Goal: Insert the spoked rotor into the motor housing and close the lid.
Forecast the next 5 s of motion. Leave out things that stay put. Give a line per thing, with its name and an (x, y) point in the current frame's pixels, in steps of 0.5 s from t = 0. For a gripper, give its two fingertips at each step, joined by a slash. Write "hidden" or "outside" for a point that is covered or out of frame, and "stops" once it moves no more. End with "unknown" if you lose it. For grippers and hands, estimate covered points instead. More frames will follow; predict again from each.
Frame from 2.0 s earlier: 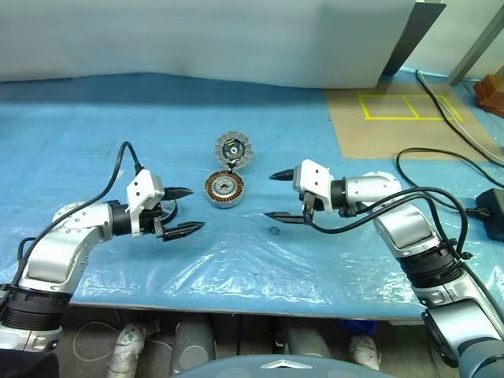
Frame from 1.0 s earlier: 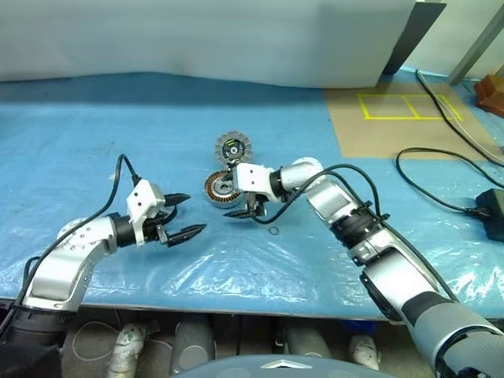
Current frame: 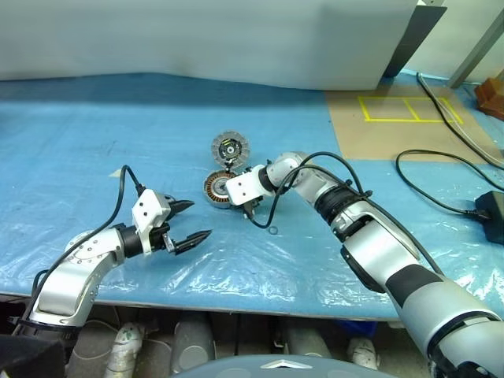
motor housing with copper coils: (224, 189) (228, 212) stops
round gray motor lid: (231, 150) (229, 169) stops
small dark ring washer: (273, 231) (271, 231) hidden (273, 231) (274, 231) (271, 225) (260, 211) (232, 200) (228, 210) (230, 208) (231, 207)
left gripper: (194, 203)/(212, 231) (198, 204)/(214, 233) (201, 206)/(217, 235) (202, 220)/(215, 251) (201, 224)/(213, 257) (204, 224)/(215, 257) (206, 220)/(219, 253) (207, 214)/(220, 247) (208, 215)/(221, 248) (205, 217)/(219, 250) (205, 219)/(219, 251)
right gripper: (225, 189)/(239, 209) (229, 208)/(240, 228) (233, 206)/(248, 239) (274, 221)/(268, 254) (275, 217)/(266, 245) (271, 214)/(266, 231) (258, 206)/(256, 216) (230, 195)/(228, 206) (225, 205)/(222, 217) (228, 202)/(226, 214) (229, 201)/(228, 212)

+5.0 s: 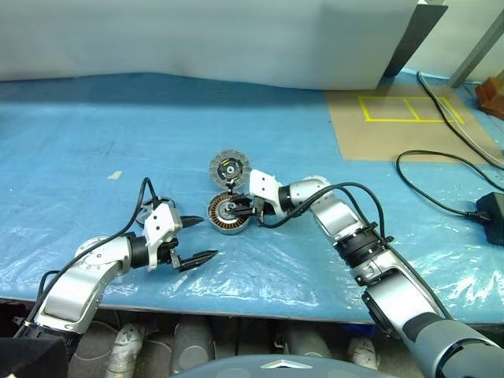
left gripper: (205, 219)/(219, 251) (202, 221)/(215, 253) (205, 220)/(219, 252) (203, 228)/(217, 258) (203, 227)/(218, 257) (205, 225)/(219, 255) (206, 225)/(220, 256) (200, 226)/(214, 256) (169, 207)/(186, 235) (138, 170)/(158, 195) (153, 162)/(172, 186)
right gripper: (229, 201)/(228, 212) (228, 202)/(228, 213) (227, 196)/(228, 220) (225, 206)/(224, 213) (223, 207)/(223, 209) (223, 204)/(223, 207) (223, 201)/(223, 204) (218, 202)/(218, 204) (220, 206)/(220, 208) (224, 201)/(224, 204) (223, 207)/(223, 209)

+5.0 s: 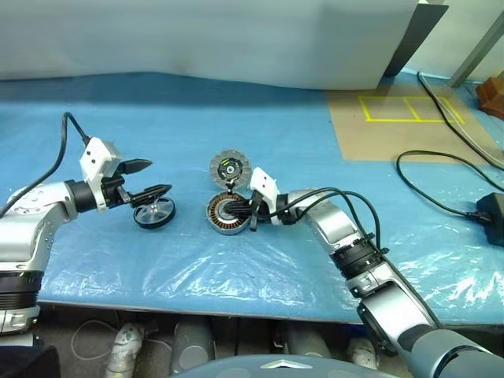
spoked rotor: (154, 213) (157, 211) (156, 211) (158, 211) (159, 211) (162, 212) (176, 213) (190, 213) (189, 214) (188, 211) (190, 209)
left gripper: (153, 162)/(172, 186) (159, 180)/(174, 205) (160, 176)/(172, 202) (156, 183)/(160, 201) (160, 198)/(160, 217) (164, 201)/(165, 220) (175, 202)/(177, 216) (189, 197)/(190, 212) (192, 199)/(191, 214) stops
right gripper: (223, 207)/(223, 209) (225, 208)/(225, 210) (233, 190)/(233, 192) (235, 195)/(235, 197) (239, 198)/(239, 201) (241, 200)/(241, 202) (243, 197)/(243, 200) (251, 191)/(251, 193) (262, 186)/(262, 187) stops

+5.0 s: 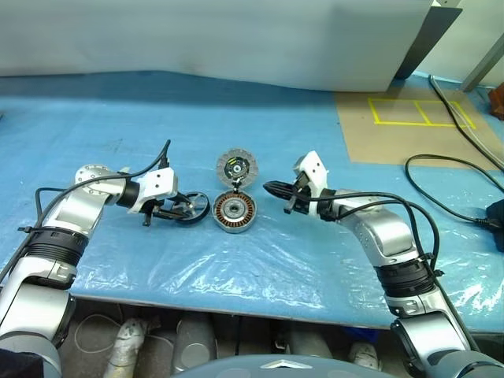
spoked rotor: (190, 209) (191, 206) (191, 209) (190, 213) (189, 214) (187, 212) (200, 206) (229, 199) (227, 206) (229, 209) (233, 210)
left gripper: (192, 202)/(189, 217) (197, 196)/(196, 212) (199, 193)/(197, 216) (200, 192)/(198, 224) (196, 194)/(192, 224) (192, 192)/(187, 219) (203, 186)/(201, 212) (227, 176)/(232, 203) (226, 183)/(231, 209) (226, 179)/(231, 205) (214, 164)/(225, 191)
right gripper: (263, 185)/(263, 187) (262, 189)/(262, 191) (262, 190)/(262, 191) (262, 190)/(262, 191) (263, 189)/(263, 191) (263, 189)/(263, 191) (264, 189)/(264, 190) (267, 186)/(267, 187) (272, 186)/(272, 187) (271, 187)/(271, 189) (252, 187)/(252, 189)

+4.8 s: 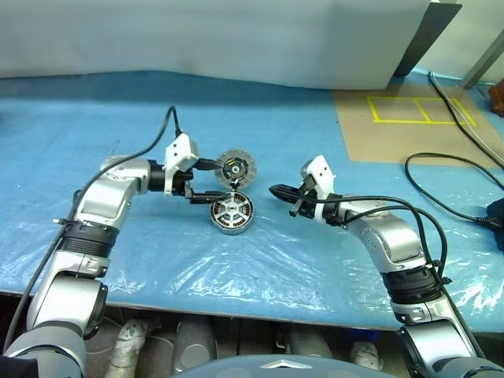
round gray motor lid: (235, 169) (238, 168) (238, 168) (238, 168) (242, 168) (245, 187) (244, 206) (242, 206) (238, 206) stops
left gripper: (224, 165)/(231, 195) (201, 162)/(216, 185) (200, 155)/(216, 177) (208, 140)/(217, 147) (228, 143)/(232, 141) (247, 174)/(250, 172) (247, 214)/(249, 213) (229, 219)/(231, 217) (214, 191)/(215, 190) (204, 196)/(206, 197) (206, 192)/(207, 193)
right gripper: (269, 188)/(269, 190) (227, 185)/(227, 187) (228, 183)/(228, 186) (248, 192)/(248, 194) (268, 201)/(268, 203) (274, 204)/(274, 206) (275, 203)/(275, 205) (272, 200)/(272, 202) (260, 191)/(257, 199) (242, 186)/(235, 210) (232, 189)/(225, 217)

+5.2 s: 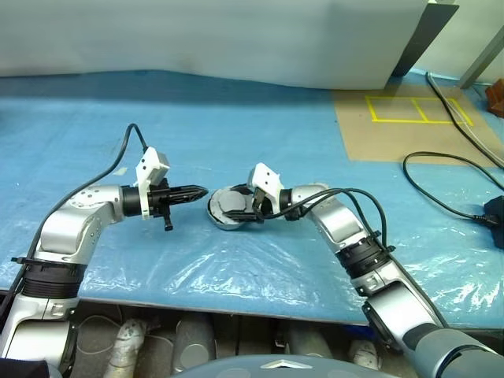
left gripper: (207, 191)/(209, 191) (211, 189)/(213, 191) (209, 195)/(211, 195) (218, 197)/(220, 198) (217, 196)/(218, 197) (218, 196)/(220, 197) (218, 196)/(220, 198) (218, 197)/(219, 198) (215, 196)/(217, 197) (210, 188)/(211, 190) (202, 176)/(205, 177)
right gripper: (229, 189)/(222, 213) (226, 184)/(217, 208) (226, 184)/(217, 208) (229, 183)/(220, 206) (229, 185)/(220, 208) (239, 183)/(228, 204) (256, 187)/(251, 183) (249, 209)/(243, 205) (248, 208)/(243, 204) stops

